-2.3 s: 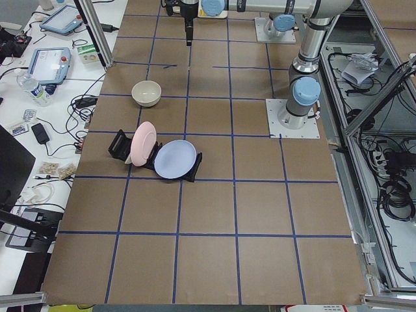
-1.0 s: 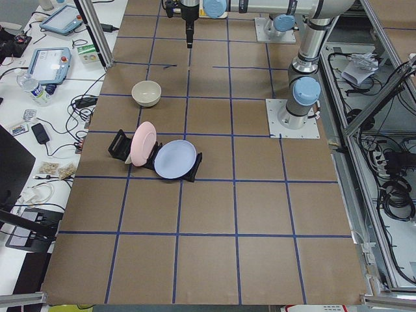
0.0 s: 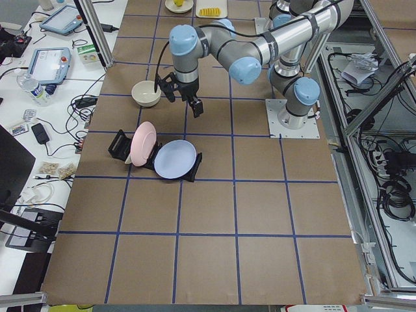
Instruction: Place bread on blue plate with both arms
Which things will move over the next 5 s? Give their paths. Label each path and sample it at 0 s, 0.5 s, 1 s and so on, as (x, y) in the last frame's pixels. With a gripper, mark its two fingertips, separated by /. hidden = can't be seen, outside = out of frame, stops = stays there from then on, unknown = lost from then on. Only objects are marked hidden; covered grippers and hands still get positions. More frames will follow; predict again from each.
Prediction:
blue plate: (176, 159) (176, 159) (176, 159) (176, 159) (178, 160) (180, 160) (187, 153) (195, 137) (195, 101) (194, 73) (192, 65)
yellow ridged bread: (209, 12) (209, 12) (209, 12) (209, 12) (209, 12) (209, 12) (208, 8) (207, 3) hidden hidden hidden
left gripper: (197, 117)/(201, 112) (195, 140)/(198, 135) (192, 163)/(196, 157) (191, 180)/(194, 174) (192, 179)/(195, 175) (194, 179)/(195, 176) (199, 172)/(200, 169) (204, 155)/(205, 152) (198, 118)/(199, 116) (194, 89)/(194, 86) (193, 77)/(193, 75)

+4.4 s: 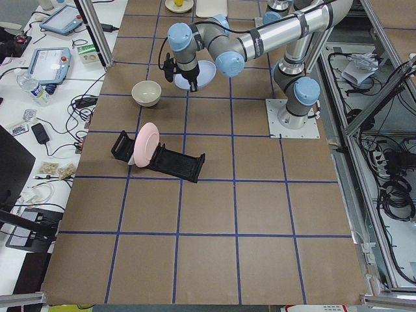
blue plate: (195, 75) (193, 67) (191, 61) (192, 62) stops
yellow ridged bread: hidden hidden (200, 2) (201, 13) (201, 24) (197, 39) (194, 52) (194, 56) (194, 60) stops
left gripper: (194, 92)/(194, 89) (193, 80)/(193, 78) (192, 70)/(192, 68) (189, 73)/(189, 69) (187, 73)/(188, 68) (191, 58)/(191, 53) (193, 45)/(193, 42) (192, 47)/(192, 43) (191, 48)/(191, 45) (192, 48)/(192, 44) (194, 46)/(194, 42)
right gripper: outside outside (204, 4)/(204, 1) (205, 14)/(205, 11) (205, 25)/(205, 22) (200, 41)/(201, 37) (198, 55)/(198, 51) (196, 50)/(197, 46) (195, 45)/(196, 41) outside outside

